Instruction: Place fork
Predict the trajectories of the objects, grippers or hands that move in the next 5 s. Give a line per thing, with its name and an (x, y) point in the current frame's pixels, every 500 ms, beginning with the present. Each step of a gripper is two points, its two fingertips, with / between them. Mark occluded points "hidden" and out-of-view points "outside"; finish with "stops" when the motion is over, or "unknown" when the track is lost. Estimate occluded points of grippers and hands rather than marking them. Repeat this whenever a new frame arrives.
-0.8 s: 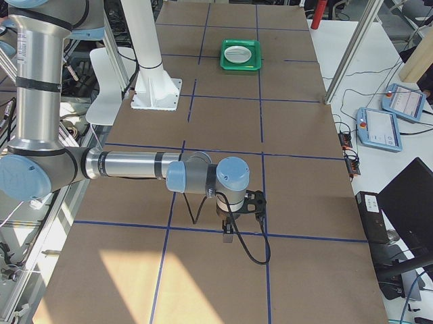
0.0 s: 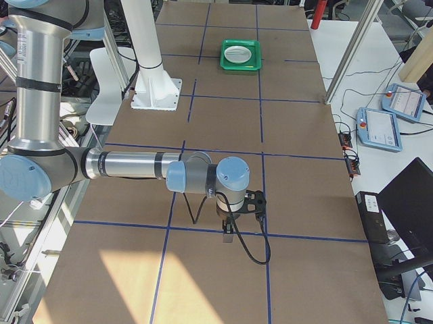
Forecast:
small pale plastic fork: (237, 53) (237, 53) (237, 53) (237, 53) (237, 53) (237, 53) (237, 53) (237, 51) (238, 48) (238, 44) (238, 39)
right gripper: outside outside outside (243, 37)/(243, 35) (241, 44)/(241, 42) (239, 50)/(239, 48) (238, 55)/(238, 53) (239, 53)/(239, 51) (239, 50)/(239, 48) (239, 45)/(239, 44) (240, 40)/(240, 39)

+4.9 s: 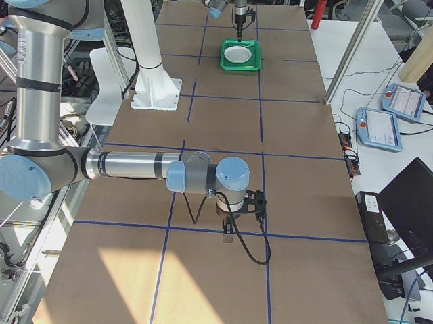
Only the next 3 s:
small pale plastic fork: (238, 40) (239, 30) (240, 19) hidden hidden hidden hidden
right gripper: (239, 42)/(239, 40) (241, 31)/(241, 30) (242, 20)/(242, 19) outside outside outside outside

